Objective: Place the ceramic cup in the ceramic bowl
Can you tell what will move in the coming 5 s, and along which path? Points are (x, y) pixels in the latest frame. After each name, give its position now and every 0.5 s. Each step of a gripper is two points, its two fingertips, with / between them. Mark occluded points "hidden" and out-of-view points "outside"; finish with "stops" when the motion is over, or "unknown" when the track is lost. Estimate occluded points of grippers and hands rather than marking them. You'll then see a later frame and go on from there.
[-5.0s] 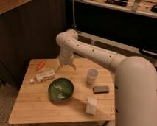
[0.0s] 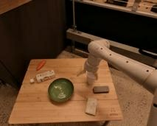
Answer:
robot's right gripper: (94, 79)/(78, 76) (95, 80)/(79, 77) (96, 82)/(80, 78) (96, 80)/(80, 77) (101, 74)/(84, 69) (106, 70)/(92, 64) (108, 71)/(93, 65) (107, 73)/(93, 68) (105, 75)/(91, 70) (103, 77)/(89, 73) (102, 79)/(90, 75)

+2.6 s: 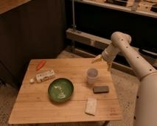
translucent pale cup: (92, 76) (92, 76) (92, 76) (92, 76) (92, 76) (92, 76) (92, 76) (90, 77) (86, 78) (78, 75) (71, 77)
robot's right gripper: (106, 70)/(92, 63) (107, 71)/(93, 65) (108, 74)/(93, 69) (104, 75)/(90, 71) (103, 78)/(89, 73) (101, 80)/(90, 76) (100, 80)/(89, 77) (95, 79)/(91, 78) (92, 78)/(89, 77) (86, 74)/(82, 74) (78, 76)/(74, 76)

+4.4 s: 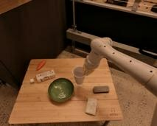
translucent pale cup: (79, 75) (72, 77) (67, 77) (63, 79) (61, 80) (60, 81) (60, 82) (60, 82) (60, 83) (61, 84) (64, 85)
robot's right gripper: (86, 75)/(83, 74) (79, 76)/(76, 76) (74, 76)/(70, 77) (71, 77)/(67, 78) (68, 78)/(64, 79) (68, 79)/(64, 80) (68, 80)/(64, 81) (68, 80)/(63, 81) (69, 81)/(61, 82) (69, 81)/(62, 83) (72, 80)/(59, 83)

